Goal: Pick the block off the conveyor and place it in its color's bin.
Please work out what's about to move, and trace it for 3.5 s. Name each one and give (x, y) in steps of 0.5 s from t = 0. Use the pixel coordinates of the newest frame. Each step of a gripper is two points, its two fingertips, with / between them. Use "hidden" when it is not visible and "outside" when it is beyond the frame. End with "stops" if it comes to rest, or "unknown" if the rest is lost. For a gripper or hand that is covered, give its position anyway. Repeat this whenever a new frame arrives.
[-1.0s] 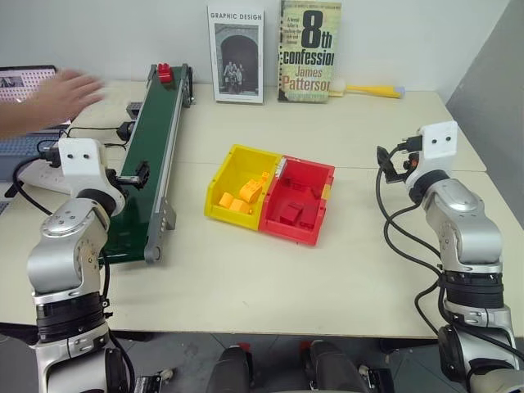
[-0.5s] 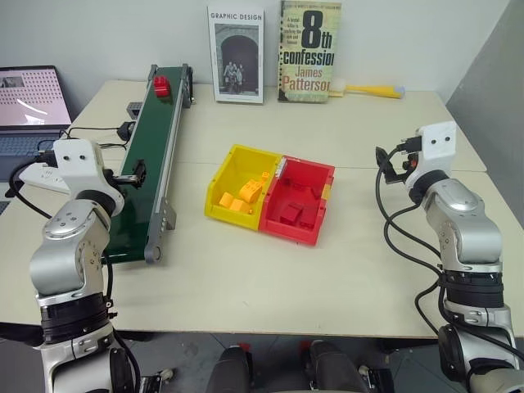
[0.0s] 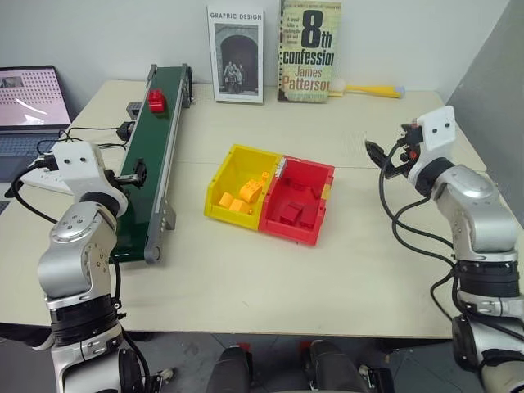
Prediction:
red toy block: (156, 101) (152, 119) (146, 139) (139, 162) (148, 165) (189, 155) (241, 176) (282, 193)
left gripper: (142, 161)/(95, 162) (146, 163)/(100, 163) (149, 164)/(104, 163) (148, 170)/(113, 169) (159, 164)/(138, 161) (198, 154)/(179, 143) (244, 168)/(227, 145) (260, 178)/(245, 145)
right gripper: (365, 141)/(402, 125) (322, 167)/(339, 136) (308, 181)/(320, 143) (308, 179)/(321, 141) (312, 179)/(325, 140) (323, 184)/(338, 145) (337, 195)/(355, 157) (348, 205)/(367, 167)

